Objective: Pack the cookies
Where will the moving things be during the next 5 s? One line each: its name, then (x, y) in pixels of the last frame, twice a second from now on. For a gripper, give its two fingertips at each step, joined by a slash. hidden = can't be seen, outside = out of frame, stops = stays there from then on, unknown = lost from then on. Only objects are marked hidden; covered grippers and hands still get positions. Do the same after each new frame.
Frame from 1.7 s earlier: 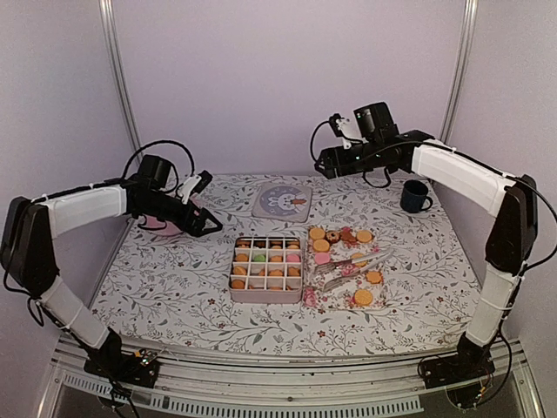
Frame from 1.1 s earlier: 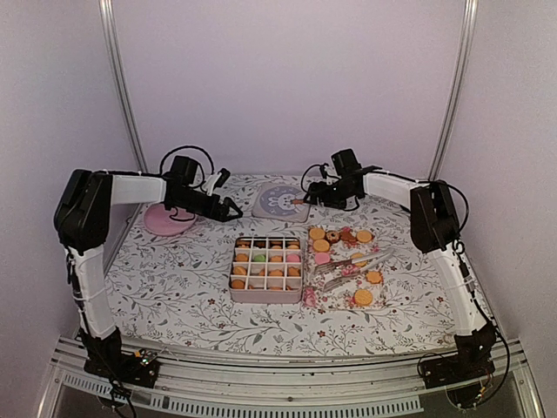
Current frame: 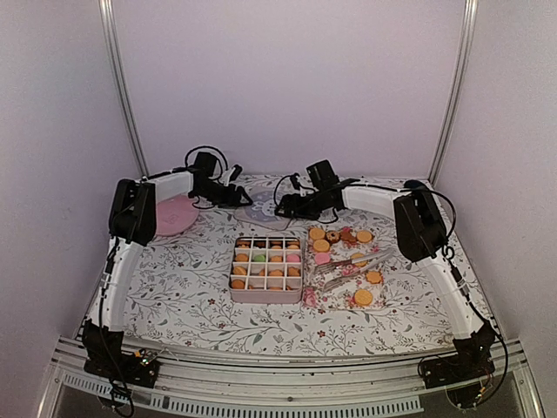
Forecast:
pink tin lid with bunny picture: (265, 206) (269, 212) (279, 220) (301, 231) (309, 232) (309, 232) (309, 232) (308, 230) (307, 223) (305, 220) (303, 218)
robot's left gripper: (240, 205)/(251, 204) (239, 224)/(250, 223) (251, 228)/(261, 228) (266, 233)/(275, 234) (274, 239)/(282, 240) (273, 239)/(282, 240) (274, 240)/(282, 241) (274, 240)/(282, 241) (273, 240)/(282, 242) (272, 241)/(280, 243) (245, 209)/(254, 212)
robot's right gripper: (274, 214)/(293, 216) (276, 215)/(296, 220) (283, 206)/(303, 211) (302, 228)/(323, 234) (314, 224)/(335, 230) (331, 226)/(348, 234) (330, 237)/(344, 245) (329, 236)/(340, 244) (324, 222)/(332, 232) (317, 226)/(322, 233) (318, 223)/(319, 225)

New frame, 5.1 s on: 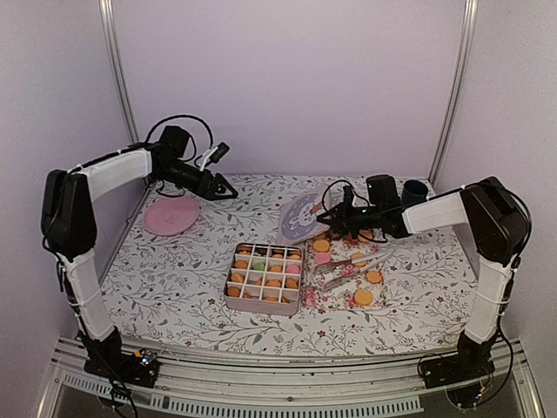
pink tin lid with bunny picture: (303, 217) (279, 242) (264, 255) (263, 261) (264, 265) (265, 271) stops
robot's left gripper: (226, 192)/(237, 196) (184, 216)/(200, 226) (181, 228)/(197, 240) (209, 257)/(221, 271) (221, 257)/(233, 272) (221, 256)/(232, 271) (222, 256)/(233, 271) (221, 251)/(232, 268) (222, 248)/(232, 262) (228, 242)/(235, 251) (211, 233)/(225, 246)
robot's right gripper: (318, 219)/(319, 221) (302, 220)/(303, 222) (292, 258)/(292, 260) (288, 266)/(289, 268) (290, 269)/(293, 277) (296, 281)/(304, 294) (296, 272)/(314, 277) (291, 259)/(308, 258) (290, 269)/(304, 269) (289, 277)/(302, 277) (290, 276)/(302, 276)

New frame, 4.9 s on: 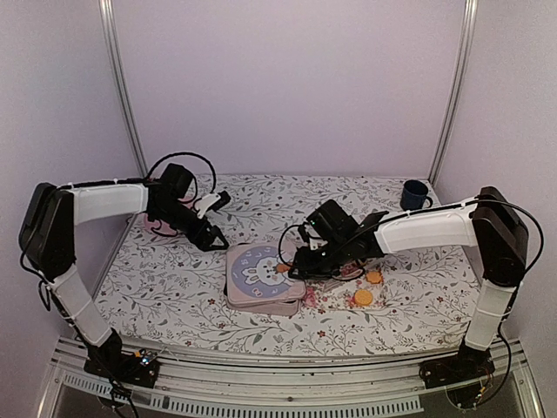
robot's left gripper: (214, 233)/(227, 247) (215, 256)/(224, 264) (226, 262)/(232, 266) (229, 256)/(235, 261) (234, 251)/(239, 255) (236, 246)/(242, 250) (236, 245)/(242, 249) (232, 244)/(241, 254) (234, 236)/(242, 251) (238, 244)/(244, 252) (230, 234)/(241, 246)
robot's right gripper: (290, 276)/(302, 276) (290, 275)/(302, 276) (290, 276)/(302, 277) (287, 281)/(301, 280) (285, 291)/(300, 289) (290, 276)/(305, 275) (290, 266)/(302, 265) (290, 256)/(303, 255) (292, 250)/(304, 249) (292, 249)/(307, 248) (295, 235)/(318, 232)

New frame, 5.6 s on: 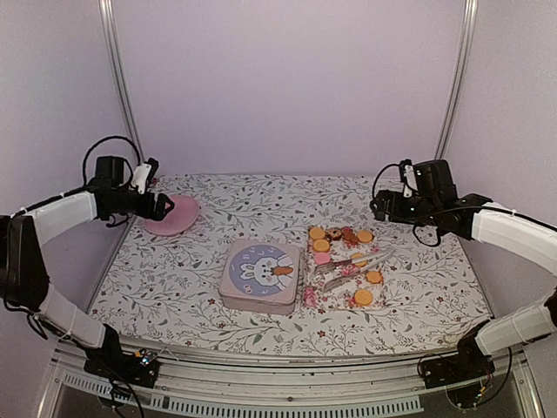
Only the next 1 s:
robot's left gripper: (148, 197)/(173, 205) (138, 222)/(165, 229) (136, 221)/(163, 230)
robot's right gripper: (371, 204)/(402, 209) (430, 221)/(460, 230) (434, 218)/(464, 225)

